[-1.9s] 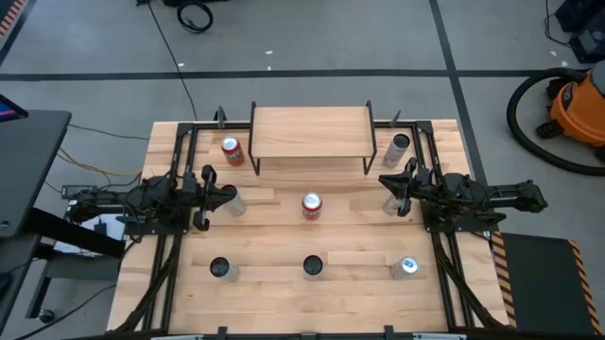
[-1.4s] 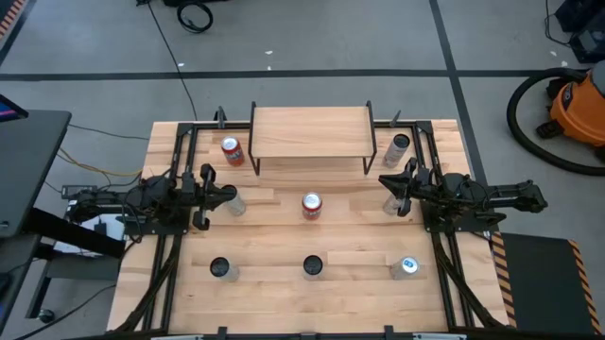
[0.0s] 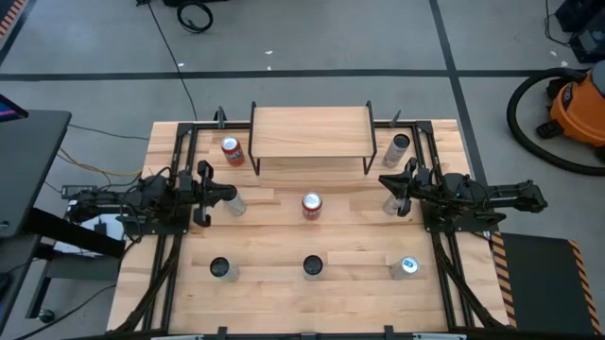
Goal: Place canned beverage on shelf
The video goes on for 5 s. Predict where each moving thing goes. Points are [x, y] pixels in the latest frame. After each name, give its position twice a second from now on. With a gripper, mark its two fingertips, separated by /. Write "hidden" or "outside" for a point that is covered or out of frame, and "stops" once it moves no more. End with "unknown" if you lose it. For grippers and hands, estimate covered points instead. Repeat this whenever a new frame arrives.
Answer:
robot's left gripper: [233, 189]/[233, 191] [231, 188]/[231, 189] [234, 181]/[234, 182] [236, 174]/[238, 182] [237, 171]/[239, 179] [234, 169]/[236, 178] [239, 173]/[241, 185] [241, 175]/[242, 188] [238, 168]/[241, 184] [240, 169]/[242, 186] [241, 176]/[244, 191]
robot's right gripper: [379, 178]/[379, 176] [379, 178]/[379, 176] [379, 178]/[379, 176] [380, 177]/[380, 174] [392, 181]/[391, 178] [394, 173]/[393, 170] [394, 161]/[394, 159] stops

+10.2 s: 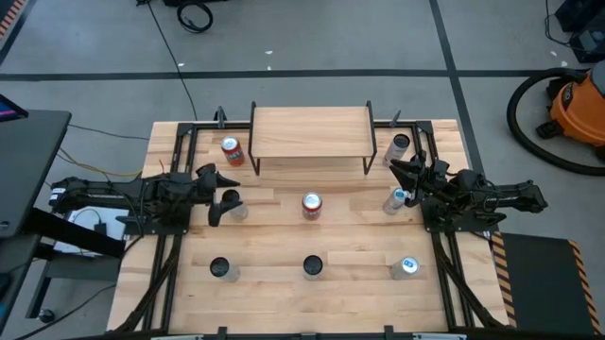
silver can with black top: [235, 205] [235, 205] [235, 205] [235, 205] [234, 204] [236, 203] [236, 203] [239, 201] [239, 199] [242, 192] [250, 177]
robot's left gripper: [239, 185]/[242, 203] [240, 186]/[242, 204] [240, 186]/[242, 204] [237, 189]/[240, 206] [236, 190]/[239, 206] [237, 189]/[240, 204] [238, 189]/[242, 203] [240, 187]/[244, 200] [240, 185]/[244, 198] [244, 177]/[248, 191] [251, 161]/[256, 176]

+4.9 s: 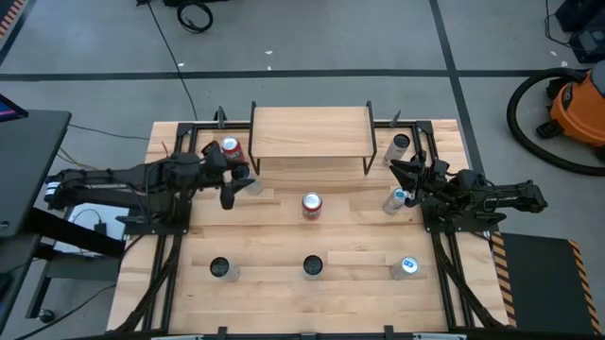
silver can with black top: [248, 180] [258, 163] [265, 139] [268, 120] [267, 112] [266, 104] [267, 103] [269, 104] stops
robot's left gripper: [249, 164]/[254, 179] [259, 145]/[265, 158] [266, 118]/[274, 129] [265, 96]/[275, 105] [267, 86]/[276, 94] [263, 83]/[273, 91] [268, 86]/[278, 94] [268, 87]/[279, 96] [270, 88]/[281, 97] [272, 85]/[283, 95] [272, 66]/[283, 76]

